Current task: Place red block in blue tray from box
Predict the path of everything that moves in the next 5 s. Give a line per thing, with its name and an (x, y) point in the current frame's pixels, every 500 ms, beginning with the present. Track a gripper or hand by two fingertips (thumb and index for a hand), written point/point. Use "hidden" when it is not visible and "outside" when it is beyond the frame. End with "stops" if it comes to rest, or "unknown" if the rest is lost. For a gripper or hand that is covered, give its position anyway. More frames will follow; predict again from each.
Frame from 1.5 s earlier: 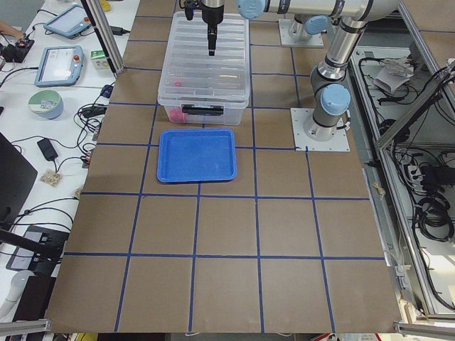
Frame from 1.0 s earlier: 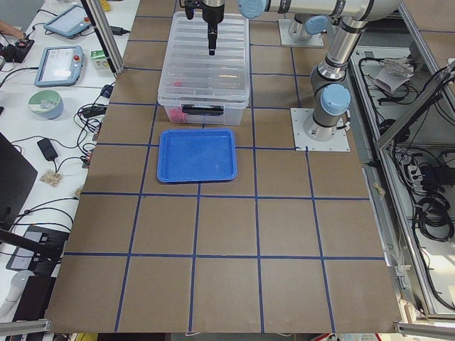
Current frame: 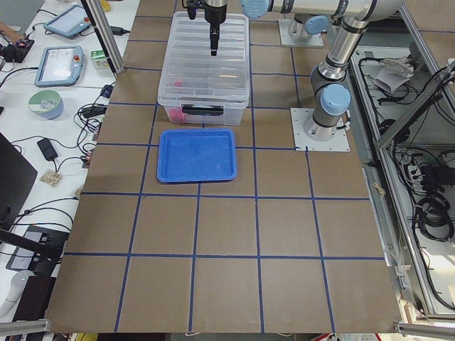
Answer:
robot's right gripper: (210, 1)/outside (209, 2)/outside (210, 3)/outside (208, 2)/outside (207, 3)/outside (208, 5)/outside (209, 4)/outside (210, 7)/outside (215, 12)/(216, 3) (215, 11)/(215, 1) (216, 22)/(216, 11)

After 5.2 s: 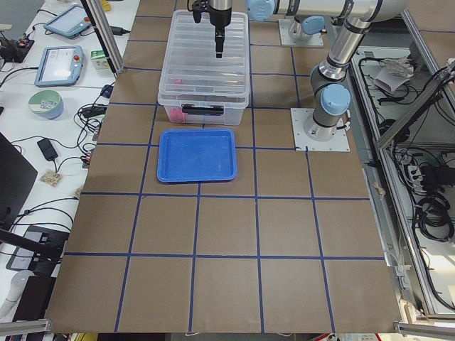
clear plastic box lid: (206, 51) (207, 45) (208, 39) (209, 31) (209, 29) stops
robot's left gripper: (219, 58)/(219, 44) (219, 58)/(219, 44) (219, 58)/(219, 44) (219, 58)/(219, 44) (217, 58)/(218, 43) (217, 58)/(217, 43) (210, 64)/(211, 48) (212, 83)/(215, 68) (219, 94)/(220, 80) (221, 103)/(221, 88) (219, 109)/(219, 95)
robot's right gripper: (216, 22)/(216, 11) (215, 14)/(215, 4) (216, 9)/outside (217, 4)/outside (218, 0)/outside outside outside outside outside stops

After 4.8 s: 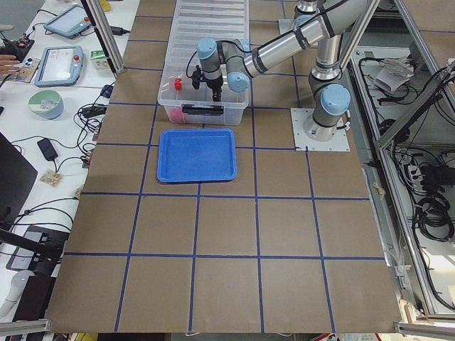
red block: hidden hidden hidden hidden (206, 85) (201, 101) (195, 119) (196, 135) (197, 151) (198, 155) (198, 155)
human hand: (16, 58)/(20, 63) outside outside outside (18, 38)/(24, 38) stops
robot's left gripper: (220, 107)/(220, 93) (217, 113)/(218, 99) (218, 117)/(219, 105) (216, 109)/(216, 104) (213, 94)/(213, 89) (210, 81)/(210, 76) (204, 122)/(204, 116) (200, 149)/(200, 143) (202, 158)/(202, 148) (198, 133)/(199, 117) (202, 81)/(204, 66)

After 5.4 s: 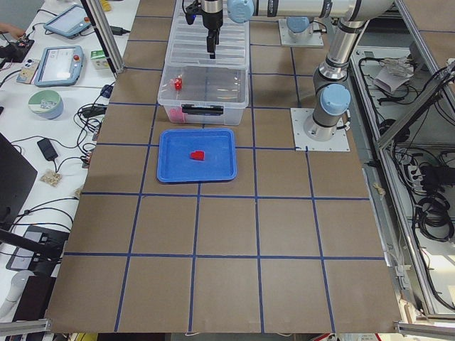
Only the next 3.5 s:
clear plastic box lid: (209, 27) (208, 37) (207, 46) (207, 51) (206, 55) (206, 60) stops
robot's right gripper: outside (219, 1)/outside (215, 11)/(216, 3) (213, 18)/(214, 9) (210, 10)/(211, 2) outside outside outside

